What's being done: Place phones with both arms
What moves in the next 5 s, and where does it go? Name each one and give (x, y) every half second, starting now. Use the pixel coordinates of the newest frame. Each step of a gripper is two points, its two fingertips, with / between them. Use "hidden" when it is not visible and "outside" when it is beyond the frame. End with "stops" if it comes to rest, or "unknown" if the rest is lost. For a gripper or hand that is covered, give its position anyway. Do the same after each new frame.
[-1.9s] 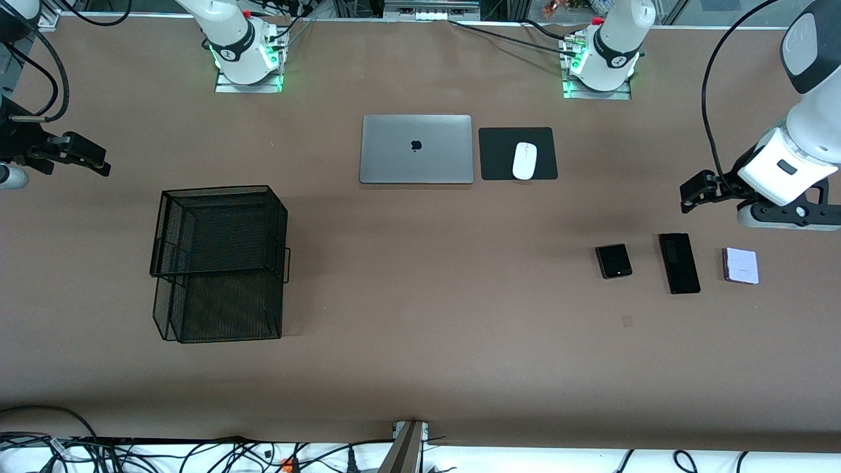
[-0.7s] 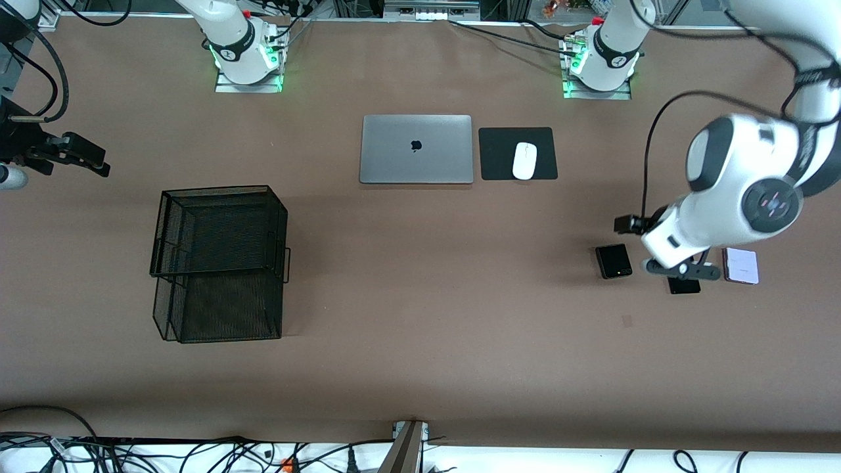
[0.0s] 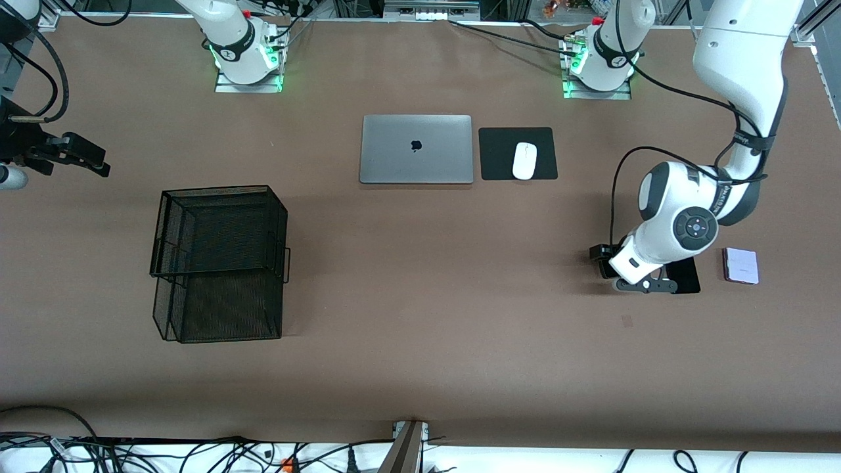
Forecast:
small black folded phone: (614, 261) (614, 261) (614, 261) (596, 261) (572, 260) hidden (418, 239) stops
robot's left gripper: (596, 257)/(631, 258) (592, 258)/(626, 256) (595, 260)/(628, 258) (597, 261)/(626, 259) (586, 262)/(614, 262) (494, 245)/(523, 253) (414, 238)/(441, 243) (411, 244)/(445, 247) (542, 269)/(578, 259) (669, 275)/(709, 271) (666, 272)/(701, 272)
robot's right gripper: (54, 171)/(106, 173) (54, 171)/(106, 173) (54, 171)/(106, 173) (54, 171)/(106, 173) (54, 171)/(106, 173) (54, 171)/(106, 173) (54, 171)/(106, 173) (54, 171)/(106, 173) (67, 177)/(119, 177) (228, 187)/(275, 186) (382, 184)/(424, 190)

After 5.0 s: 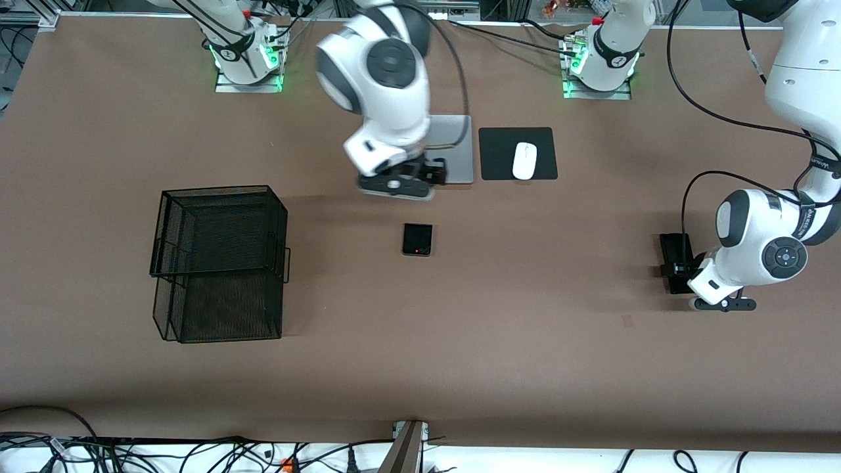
small black folded phone: (418, 239) (418, 239) (418, 239) (416, 240) (410, 238) (330, 232) (222, 233) (178, 236) (193, 234) stops
long black smartphone: (679, 263) (679, 263) (679, 263) (681, 256) (660, 253) (555, 244) (458, 239) (423, 238) stops
robot's left gripper: (666, 272)/(701, 272) (664, 269)/(699, 269) (666, 269)/(694, 269) (664, 263)/(692, 263) (651, 259)/(681, 259) (545, 246)/(576, 245) (430, 248)/(457, 247) (409, 241)/(435, 241) (440, 250)/(474, 247) (566, 256)/(606, 258) (693, 248)/(732, 249)
robot's right gripper: (388, 184)/(430, 190) (401, 207)/(437, 213) (403, 225)/(436, 230) (399, 235)/(430, 239) (398, 235)/(427, 239) (321, 218)/(357, 222) (180, 228)/(218, 226) (161, 230)/(195, 227) (165, 233)/(203, 231) (145, 231)/(187, 227) (201, 219)/(247, 217)

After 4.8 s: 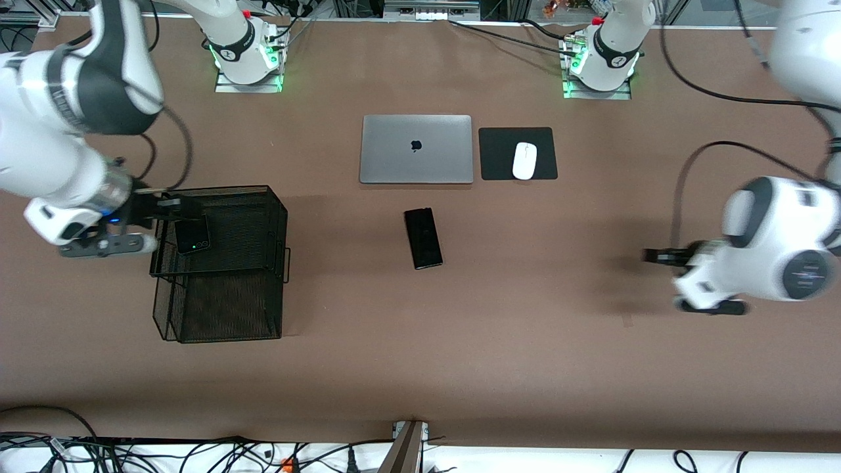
long black smartphone: (423, 238) (423, 238) (423, 238) (423, 238) (424, 238) (424, 235) (373, 227) (262, 214) (241, 217) (244, 225) (248, 232)
lavender folded phone: hidden (741, 265) (741, 265) (742, 266) (738, 266) (722, 260) (654, 253) (527, 247) (474, 241) (442, 235) (410, 229)
robot's left gripper: (653, 253)/(693, 255) (727, 255)/(765, 259) (732, 262)/(767, 269) (723, 260)/(756, 267) (725, 262)/(753, 268) (710, 250)/(736, 260) (661, 248)/(687, 257) (522, 240)/(553, 244) (408, 232)/(438, 234) (389, 222)/(421, 226) (452, 236)/(490, 238)
robot's right gripper: (157, 224)/(202, 221) (307, 209)/(352, 208) (409, 217)/(447, 213) (403, 232)/(436, 225) (405, 234)/(437, 226) (410, 234)/(436, 227) (376, 218)/(408, 214) (244, 205)/(282, 206) (202, 212)/(236, 211) (215, 220)/(246, 218) (226, 225)/(263, 222)

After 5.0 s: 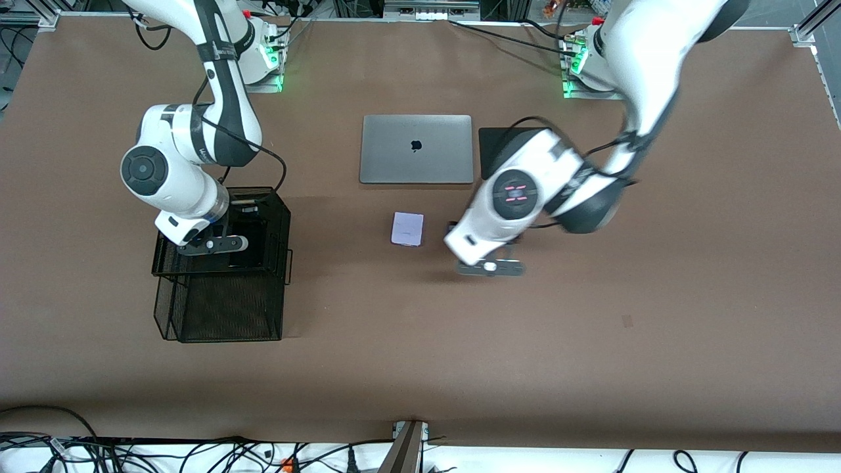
lavender folded phone: (407, 229) (407, 229) (407, 229) (407, 229) (407, 229) (410, 229) (411, 228) (371, 226) (310, 241) (263, 274) (220, 305)
robot's left gripper: (459, 237)/(499, 239) (593, 230)/(643, 238) (709, 204)/(765, 211) (723, 187)/(778, 189) (724, 193)/(779, 196) (725, 202)/(781, 206) stops
robot's right gripper: (226, 225)/(263, 222) (207, 213)/(249, 208) (283, 208)/(326, 211) (375, 222)/(412, 229) (384, 236)/(418, 244) (390, 237)/(422, 244) (393, 237)/(421, 243) (368, 225)/(401, 232) (240, 258)/(278, 261) (189, 301)/(226, 300) (201, 317)/(235, 316)

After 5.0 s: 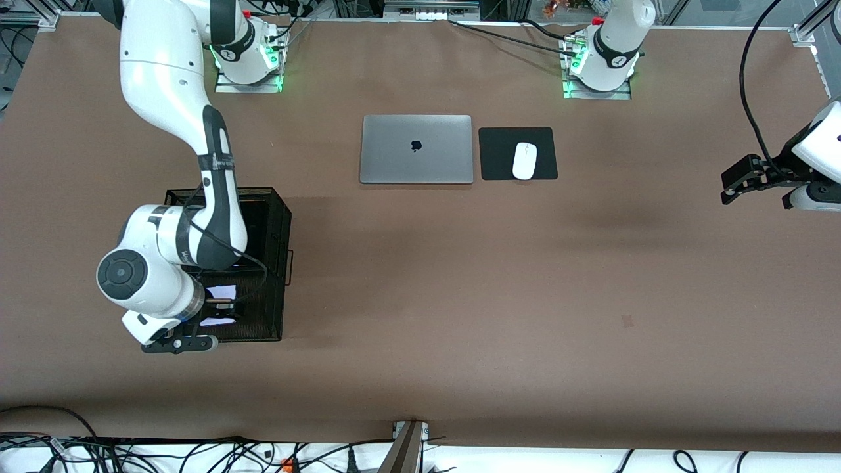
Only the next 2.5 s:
robot's right gripper: (199, 317)/(233, 316) (196, 315)/(235, 314) (151, 265)/(196, 265) (99, 205)/(148, 205) (43, 167)/(95, 170) (49, 165)/(101, 167)

